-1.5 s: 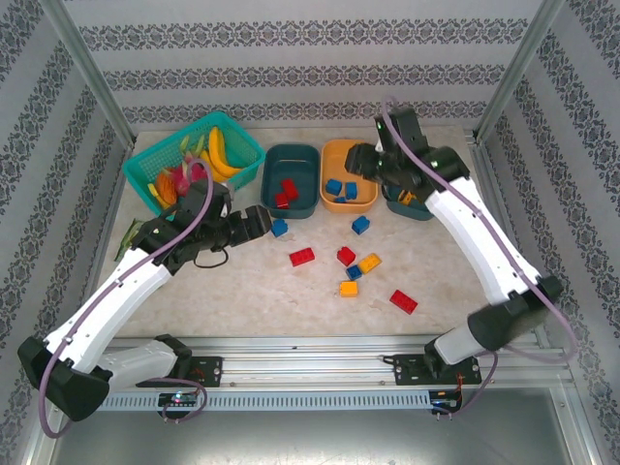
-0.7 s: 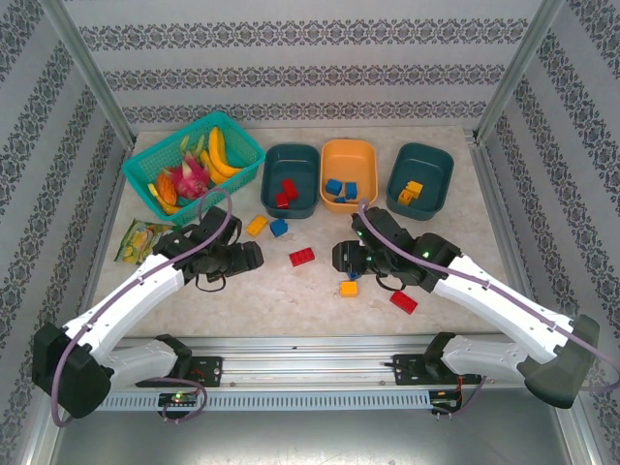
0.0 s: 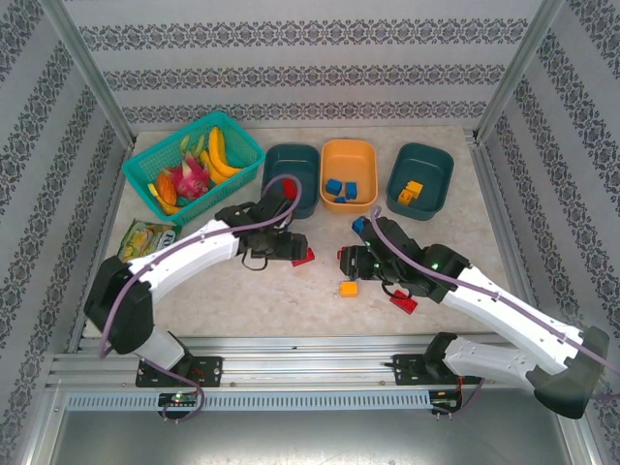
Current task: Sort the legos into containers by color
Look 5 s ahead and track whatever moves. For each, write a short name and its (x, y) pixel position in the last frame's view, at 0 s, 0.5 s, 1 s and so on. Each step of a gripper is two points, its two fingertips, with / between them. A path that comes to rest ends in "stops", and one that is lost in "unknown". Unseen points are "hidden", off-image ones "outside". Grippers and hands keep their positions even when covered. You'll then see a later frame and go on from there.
long red lego brick: (301, 257) hidden hidden hidden hidden hidden (303, 201) stops
robot's left gripper: (273, 252)/(300, 253) (289, 247)/(309, 263) (295, 258)/(305, 266) (300, 227)/(308, 232) (292, 186)/(301, 189) (293, 200)/(304, 203) (287, 191)/(307, 195) (218, 242)/(244, 234) (189, 290)/(214, 274) (182, 290)/(207, 275) (179, 292)/(205, 277)
robot's right gripper: (345, 260)/(363, 261) (354, 260)/(373, 262) (357, 265)/(375, 268) (354, 246)/(372, 250) (342, 202)/(360, 210) (340, 202)/(357, 211) (333, 206)/(352, 214) (274, 221)/(293, 226) (247, 225)/(265, 231) (241, 222)/(262, 228) (247, 222)/(266, 227)

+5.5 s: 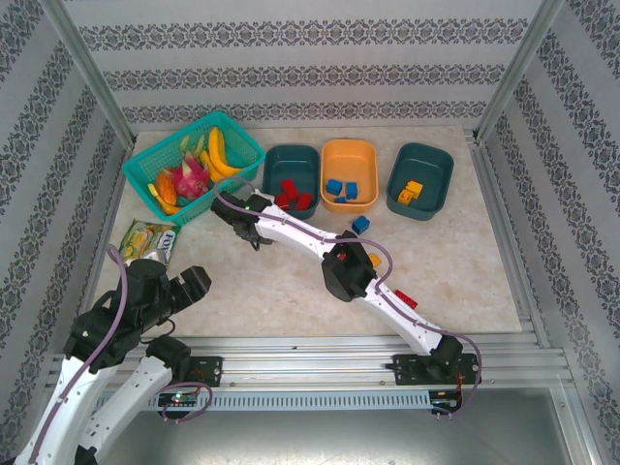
long yellow lego brick: hidden hidden hidden (413, 190) (420, 200) (422, 204) stops
robot's left gripper: (179, 291)/(205, 277) (180, 290)/(206, 276) (214, 264)/(238, 251) (296, 206)/(321, 199) (346, 194)/(371, 190) (351, 195)/(376, 191) (323, 195)/(350, 191) (268, 232)/(298, 228) (259, 231)/(285, 235) (272, 223)/(295, 232) (282, 228)/(296, 234)
robot's right gripper: (256, 229)/(268, 232) (263, 241)/(273, 242) (273, 215)/(285, 217) (394, 182)/(405, 186) (419, 197)/(428, 201) (419, 201)/(432, 207) (414, 163)/(433, 173) (342, 224)/(369, 226) (327, 257)/(352, 258) (328, 251)/(353, 253) (328, 251)/(354, 253)

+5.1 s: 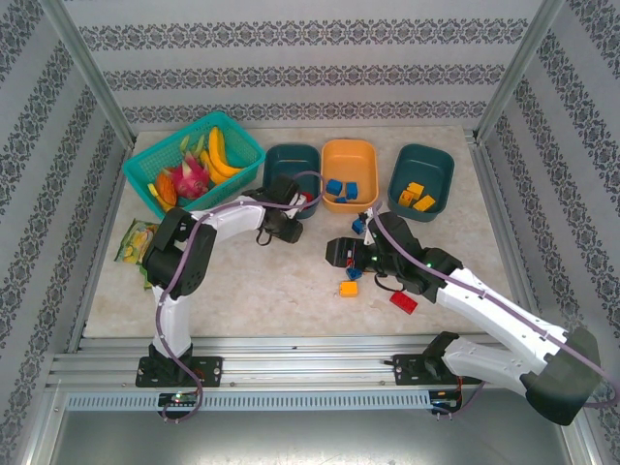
small red lego brick: (346, 256) (346, 256) (346, 256) (346, 256) (346, 256) (346, 256) (346, 256) (346, 256) (347, 256) (344, 252) (331, 228)
robot's left gripper: (284, 230)/(295, 235) (289, 233)/(298, 237) (318, 210)/(328, 214) (356, 182)/(366, 183) (357, 192)/(367, 192) (352, 191)/(370, 190) (322, 172)/(345, 166) (295, 250)/(319, 238) (331, 261)/(353, 243) (342, 260)/(357, 247) (343, 261)/(351, 254)
robot's right gripper: (329, 250)/(354, 253) (360, 227)/(382, 238) (379, 201)/(397, 219) (391, 176)/(409, 196) (392, 177)/(409, 197) (392, 180)/(411, 199) (389, 197)/(413, 210) (365, 252)/(392, 257) (370, 266)/(396, 272) (379, 265)/(405, 272) (393, 260)/(415, 275)

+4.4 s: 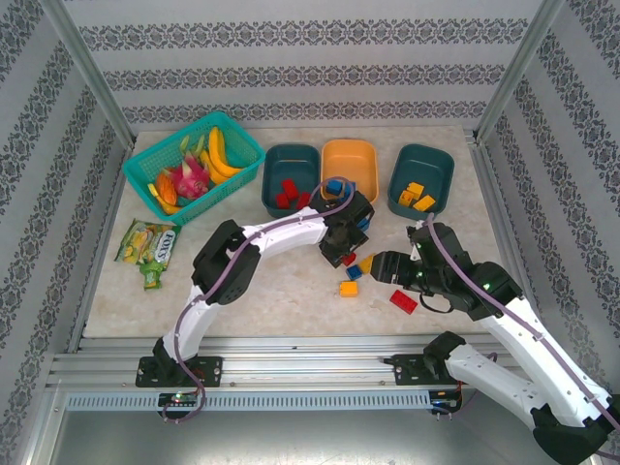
small red lego brick: (347, 257) (334, 233) (321, 210) (310, 188) (305, 179) (306, 183) (307, 183) (307, 183) (307, 183) hidden hidden
robot's left gripper: (341, 260)/(357, 246) (341, 262)/(352, 253) (340, 245)/(348, 239) (297, 182)/(306, 177) (299, 180)/(308, 175) (297, 188)/(312, 179) (285, 168)/(308, 156) (266, 254)/(295, 250) (254, 278)/(282, 276) (267, 264)/(295, 262) (319, 210)/(348, 208)
robot's right gripper: (376, 266)/(401, 272) (392, 260)/(415, 274) (380, 245)/(397, 259) (358, 207)/(370, 224) (352, 184)/(363, 203) (355, 185)/(369, 204) (345, 224)/(368, 237) (339, 287)/(369, 290) (341, 292)/(361, 293) (347, 265)/(361, 267) (401, 178)/(413, 185)

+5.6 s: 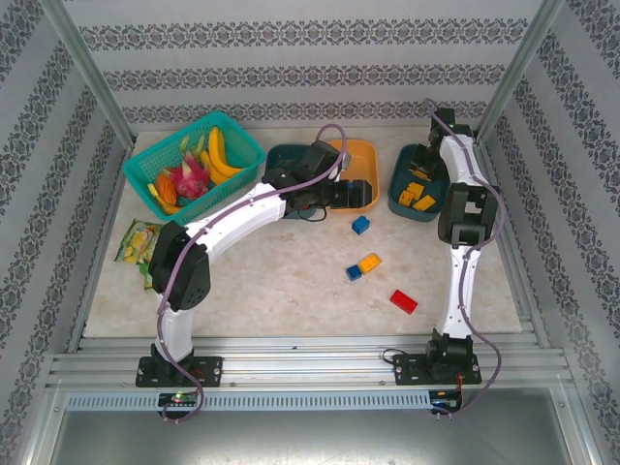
long red lego brick: (403, 301) (403, 301) (403, 301) (403, 301) (403, 301) (403, 302) (404, 304) (402, 292) (366, 228) (322, 161) hidden
robot's left gripper: (340, 198)/(367, 197) (340, 202)/(367, 201) (328, 208)/(354, 210) (363, 271)/(375, 297) (391, 284)/(392, 315) (412, 287)/(410, 315) (405, 299)/(404, 314) (404, 296)/(404, 307) (369, 219)/(375, 229) (306, 153)/(316, 157) (296, 155)/(305, 156)
robot's right gripper: (414, 170)/(424, 176) (405, 170)/(423, 179) (393, 141)/(413, 152) (414, 229)/(431, 247) (429, 255)/(444, 277) (436, 262)/(449, 286) (435, 259)/(449, 283) (438, 246)/(451, 270) (420, 195)/(431, 218) (350, 177)/(363, 195) (347, 178)/(360, 195)

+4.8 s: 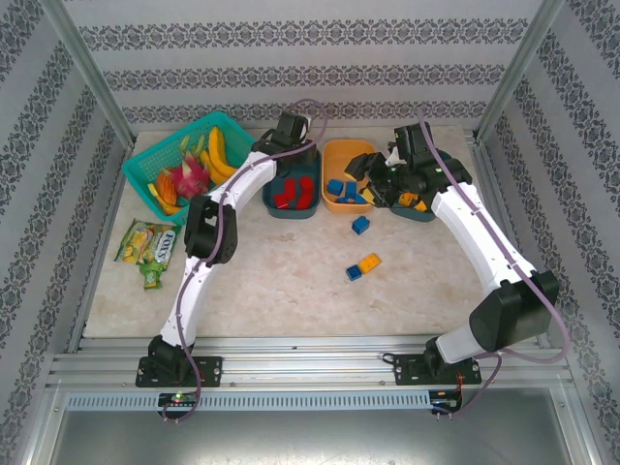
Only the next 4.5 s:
robot's left gripper: (299, 148)/(308, 150) (293, 160)/(303, 159) (288, 170)/(306, 163) (289, 140)/(312, 129) (263, 235)/(293, 230) (229, 251)/(257, 246) (230, 255)/(258, 249) (234, 257)/(262, 252) (264, 229)/(293, 224) (278, 189)/(305, 179)
robot's right gripper: (347, 175)/(360, 192) (348, 183)/(361, 200) (350, 183)/(364, 200) (365, 211)/(384, 223) (350, 228)/(376, 240) (345, 226)/(369, 235) (351, 225)/(366, 230) (357, 234)/(366, 237) (352, 198)/(362, 201) (355, 171)/(364, 174)

